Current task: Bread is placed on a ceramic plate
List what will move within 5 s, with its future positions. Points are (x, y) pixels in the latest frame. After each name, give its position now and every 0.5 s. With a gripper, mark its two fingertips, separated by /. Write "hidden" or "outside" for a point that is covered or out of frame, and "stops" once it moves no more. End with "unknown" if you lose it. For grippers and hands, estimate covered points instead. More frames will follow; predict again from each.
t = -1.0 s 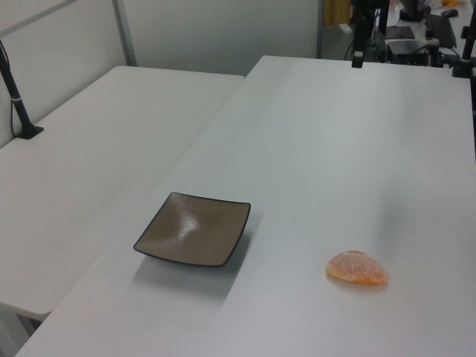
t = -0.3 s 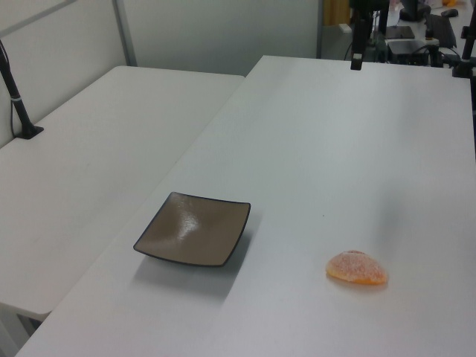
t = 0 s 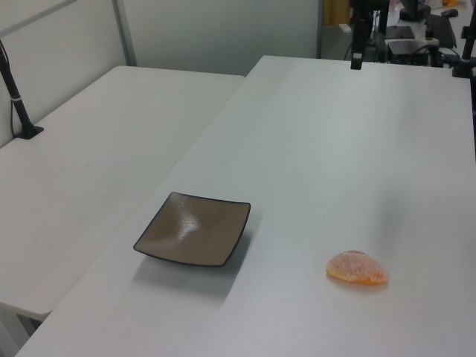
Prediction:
bread roll: (356, 268) (356, 268) (356, 268) (356, 268) (356, 268) (356, 268) (356, 268) (356, 267) (354, 266) (338, 235) (298, 189)
gripper: (360, 58)/(356, 70) (354, 61)/(351, 74) (355, 88)/(357, 104) (367, 132)/(376, 153) (364, 187)/(374, 211) (365, 230)/(374, 258) (359, 247)/(367, 277) (360, 251)/(367, 279) (362, 264)/(364, 273) (349, 242)/(351, 251) (312, 180)/(311, 188)

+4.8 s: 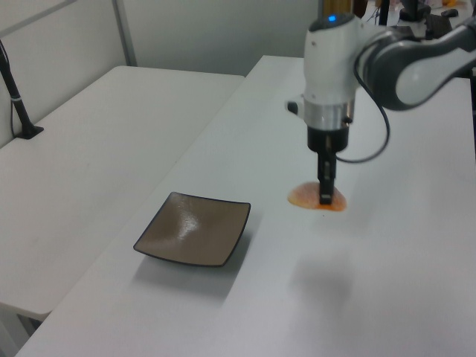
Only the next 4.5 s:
bread roll: (317, 197) (265, 174) (227, 189) (209, 210) (205, 221) (204, 225) stops
gripper: (328, 198)/(328, 207) (277, 168)/(274, 174) (234, 191)/(231, 198) (216, 209)/(212, 218) (218, 212)/(212, 228) (219, 196)/(208, 218) (248, 128)/(233, 146) (340, 51)/(321, 63) (378, 33)/(362, 45) (361, 46)/(352, 59)

